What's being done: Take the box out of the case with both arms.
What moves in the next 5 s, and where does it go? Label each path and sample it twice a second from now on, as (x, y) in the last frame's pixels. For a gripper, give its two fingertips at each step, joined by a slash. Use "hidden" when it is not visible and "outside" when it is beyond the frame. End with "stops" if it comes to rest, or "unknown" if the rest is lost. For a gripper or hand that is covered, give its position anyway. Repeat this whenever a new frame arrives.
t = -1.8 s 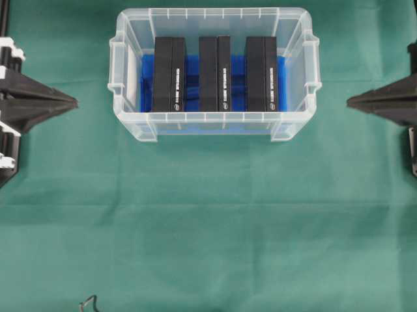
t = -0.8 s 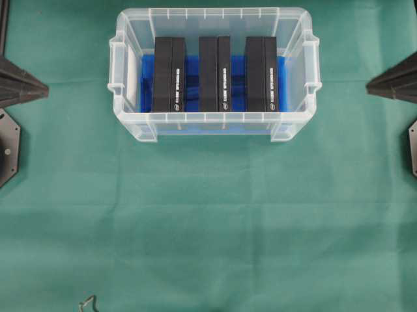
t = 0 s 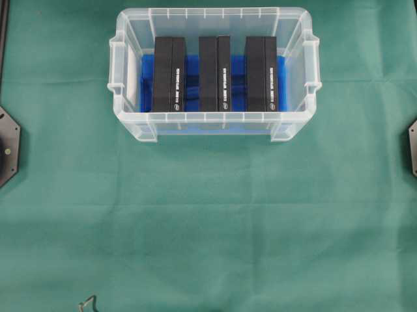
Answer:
robot's left gripper: outside outside outside outside outside outside outside/(7, 53) outside/(13, 54) outside/(38, 46) (33, 30)/(86, 32) (92, 20)/(145, 24)
robot's right gripper: outside outside outside outside outside outside (404, 22)/outside (404, 20)/outside (380, 22)/outside (318, 21)/(371, 19) (260, 19)/(312, 15)

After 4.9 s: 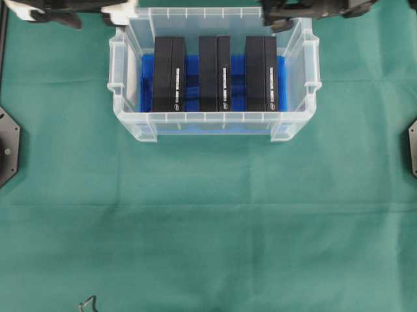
robot's left gripper: (79, 21)/(133, 25) (134, 18)/(186, 24) (135, 20)/(188, 27) (137, 20)/(190, 27) (136, 22)/(189, 29) (136, 22)/(189, 29) (136, 23)/(188, 30) (141, 36)/(190, 44) (141, 53)/(187, 60) (146, 64)/(190, 70) (148, 70)/(190, 76)
robot's right gripper: (267, 20)/(320, 16) (245, 22)/(298, 17) (244, 26)/(296, 22) (243, 27)/(296, 23) (243, 27)/(296, 23) (244, 27)/(296, 23) (244, 27)/(296, 23) (248, 40)/(299, 34) (244, 51)/(292, 47) (241, 65)/(286, 59) (239, 72)/(283, 67)

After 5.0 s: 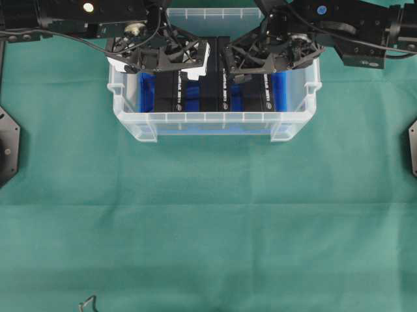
black camera box: (171, 79) (171, 79) (171, 80) (170, 80) (170, 80) (165, 77) (163, 68) (158, 51) (149, 36) (145, 30) (146, 30)
black camera box: (257, 79) (256, 79) (258, 78) (261, 78) (261, 78) (268, 76) (274, 64) (280, 40) (285, 18) (289, 11) (291, 12)
robot's left gripper: (147, 70)/(190, 76) (147, 70)/(189, 76) (149, 73)/(181, 78) (149, 74)/(181, 79) (148, 74)/(181, 79) (145, 71)/(178, 76) (145, 50)/(182, 55) (135, 22)/(177, 26) (122, 5)/(167, 8) outside/(166, 3) (120, 0)/(166, 4)
robot's right gripper: (239, 72)/(283, 67) (240, 74)/(284, 69) (248, 76)/(284, 71) (252, 76)/(284, 73) (252, 75)/(283, 73) (255, 70)/(287, 68) (259, 46)/(294, 44) (264, 15)/(303, 16) outside outside outside

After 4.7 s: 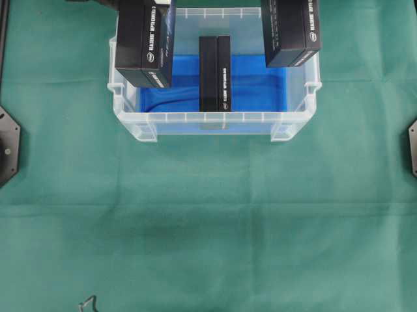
black camera box: (146, 30) (146, 30) (145, 30) (145, 30) (146, 40) (150, 92) (148, 141) (141, 174) (134, 206) (132, 212) (132, 212)
black camera box: (290, 12) (291, 13) (291, 13) (291, 13) (291, 26) (294, 79) (300, 126) (307, 157) (313, 188) (314, 194) (314, 194)
robot's left gripper: outside/(166, 4) (120, 0)/(166, 4) outside/(166, 3) (119, 0)/(166, 4) (120, 2)/(166, 6) (126, 64)/(174, 70) (112, 172)/(162, 178) (101, 202)/(152, 209) stops
robot's right gripper: outside outside outside outside outside (274, 54)/(319, 51) (293, 152)/(339, 148) (301, 181)/(348, 178) stops

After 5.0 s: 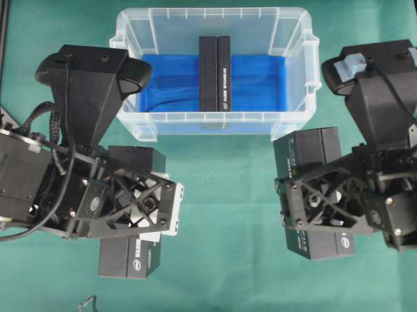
black camera box: (132, 212) (135, 214) (142, 213) (148, 219) (151, 222) (150, 226) (151, 222) stops
black camera box: (314, 194) (308, 196) (287, 207) (277, 215) (273, 215) stops
robot's left gripper: (101, 202)/(152, 209) (103, 203)/(152, 210) (123, 210)/(163, 214) (124, 217)/(159, 218) (128, 219)/(162, 221) (129, 221)/(163, 225) (123, 220)/(169, 224) (127, 219)/(173, 223) (113, 201)/(165, 209) (94, 182)/(154, 192) (89, 179)/(150, 190)
robot's right gripper: (302, 181)/(349, 178) (297, 183)/(343, 180) (269, 198)/(307, 196) (268, 206)/(301, 206) (264, 206)/(297, 206) (261, 206)/(300, 206) (261, 204)/(306, 204) (261, 203)/(306, 203) (270, 191)/(321, 189) (277, 166)/(335, 161) (279, 163)/(337, 158)

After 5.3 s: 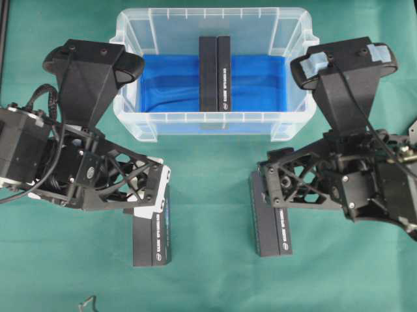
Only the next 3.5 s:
robot's left gripper: (89, 179)/(150, 190) (59, 179)/(119, 193) outside/(54, 184) outside/(27, 179) outside/(31, 176) outside/(39, 125) outside/(44, 82) outside/(45, 79)
robot's right gripper: (280, 162)/(337, 157) (318, 166)/(379, 158) (365, 148)/outside (391, 139)/outside (389, 139)/outside (398, 87)/outside (395, 39)/outside (395, 40)/outside

